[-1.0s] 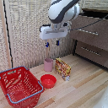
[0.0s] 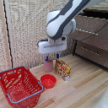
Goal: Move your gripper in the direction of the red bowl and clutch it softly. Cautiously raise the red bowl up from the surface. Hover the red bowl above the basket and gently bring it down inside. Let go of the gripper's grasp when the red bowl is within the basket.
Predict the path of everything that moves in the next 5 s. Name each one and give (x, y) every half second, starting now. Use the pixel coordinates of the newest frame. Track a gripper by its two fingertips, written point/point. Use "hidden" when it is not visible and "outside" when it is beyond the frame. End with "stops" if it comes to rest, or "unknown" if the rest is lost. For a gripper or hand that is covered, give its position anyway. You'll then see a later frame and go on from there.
red plastic bowl: (48, 81) (48, 81) (48, 81) (48, 81) (48, 81) (47, 81) (45, 80) (45, 73) (46, 61) (44, 49) (37, 46)
yellow patterned box: (63, 69) (63, 69) (63, 69) (63, 69) (63, 69) (63, 69) (66, 69) (69, 70) (71, 71) stops
gripper: (58, 58)/(48, 59) (56, 66)/(46, 68) (58, 73)/(48, 75) (59, 79)/(49, 81) (58, 78)/(48, 81) (56, 79)/(51, 80) (53, 79)/(53, 79) (54, 71)/(54, 71) (54, 58)/(53, 58) (51, 46)/(51, 46) (44, 42)/(44, 42)

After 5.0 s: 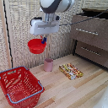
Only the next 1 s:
red plastic bowl: (37, 46) (29, 53) (21, 65)
gripper: (44, 42)/(44, 42) (36, 48)/(36, 48) (28, 59)/(27, 59)

